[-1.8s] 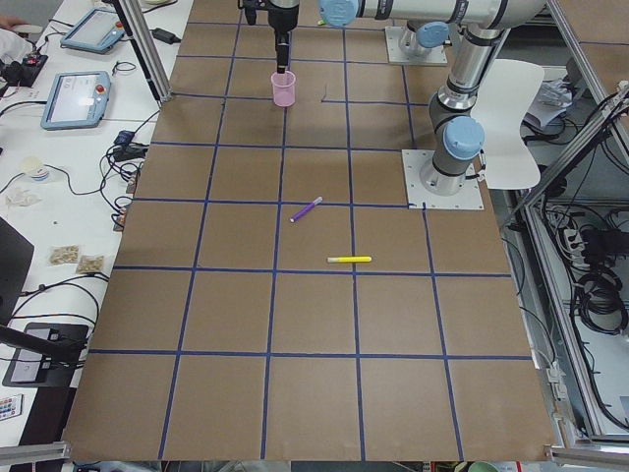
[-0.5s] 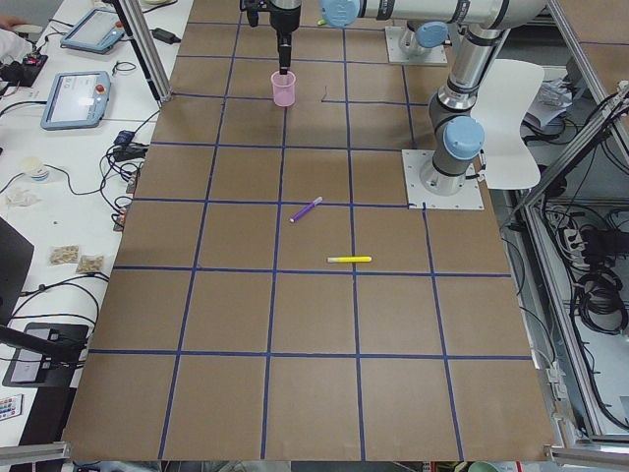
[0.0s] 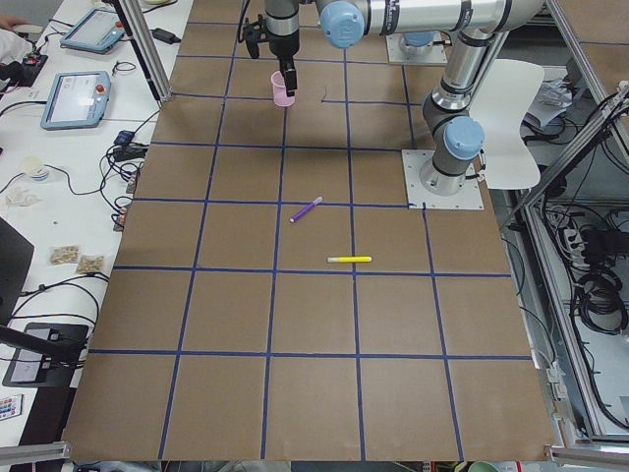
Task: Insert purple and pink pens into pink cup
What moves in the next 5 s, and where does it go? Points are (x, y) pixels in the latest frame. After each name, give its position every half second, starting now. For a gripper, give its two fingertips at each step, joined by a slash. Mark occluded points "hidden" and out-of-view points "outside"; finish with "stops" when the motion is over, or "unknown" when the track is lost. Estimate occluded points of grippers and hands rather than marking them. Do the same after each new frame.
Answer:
purple pen: (306, 209) (306, 209) (306, 209) (306, 209) (306, 209) (306, 209) (306, 209) (306, 209) (304, 205) (298, 190) (294, 176)
pink pen: hidden hidden (333, 8) (333, 8) (333, 8) (333, 8) (333, 8) hidden hidden hidden (284, 15)
robot's left gripper: (290, 96)/(284, 74) (300, 153)/(284, 130) (308, 197)/(289, 177) (311, 220)/(293, 203) (311, 225)/(293, 208) (306, 226)/(288, 209) (305, 226)/(288, 209) (302, 223)/(293, 214) (298, 219)/(295, 215) (290, 204)/(287, 200) (282, 184)/(279, 180)
robot's right gripper: outside outside outside outside (339, 1)/outside (338, 5)/(326, 3) (336, 7)/(331, 6) outside outside outside (297, 3)/(293, 1)

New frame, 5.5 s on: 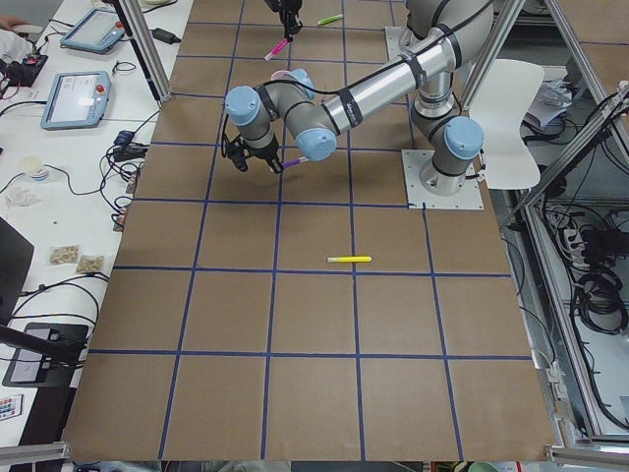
purple pen: (293, 163) (293, 161) (293, 155) (289, 142) (286, 129) (283, 115) (281, 98) (280, 82) (278, 70) stops
pink pen: (277, 49) (286, 59) (291, 68) (289, 74) (287, 80) stops
robot's left gripper: (279, 171)/(276, 167) (278, 167)/(276, 163) (278, 167)/(276, 163) (278, 166)/(276, 162) (273, 143)/(272, 138) (267, 111)/(266, 107) (261, 79)/(260, 76) (264, 63)/(262, 60) (269, 65)/(268, 62) stops
robot's right gripper: (291, 43)/(288, 40) (297, 53)/(295, 51) (302, 59)/(300, 56) (295, 48)/(285, 35) outside outside stops

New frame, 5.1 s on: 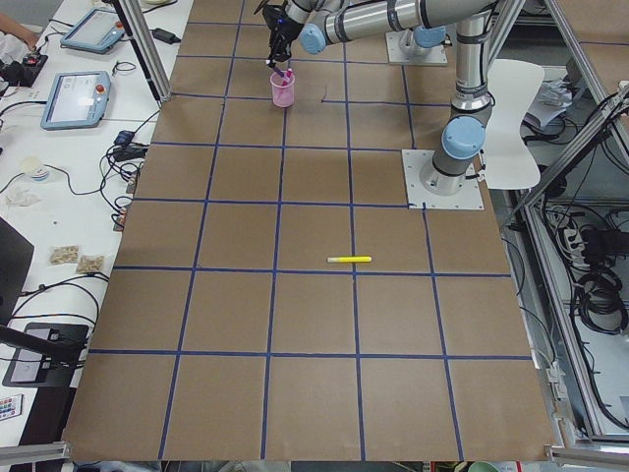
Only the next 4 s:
purple pen: (280, 74) (281, 80) (281, 86) stops
robot's left gripper: (271, 70)/(270, 67) (272, 73)/(270, 70) (273, 76)/(267, 65) (265, 78)/(258, 59) (277, 75)/(272, 54) (284, 73)/(280, 54) (286, 72)/(285, 52) (288, 67)/(291, 47) (291, 65)/(295, 46)

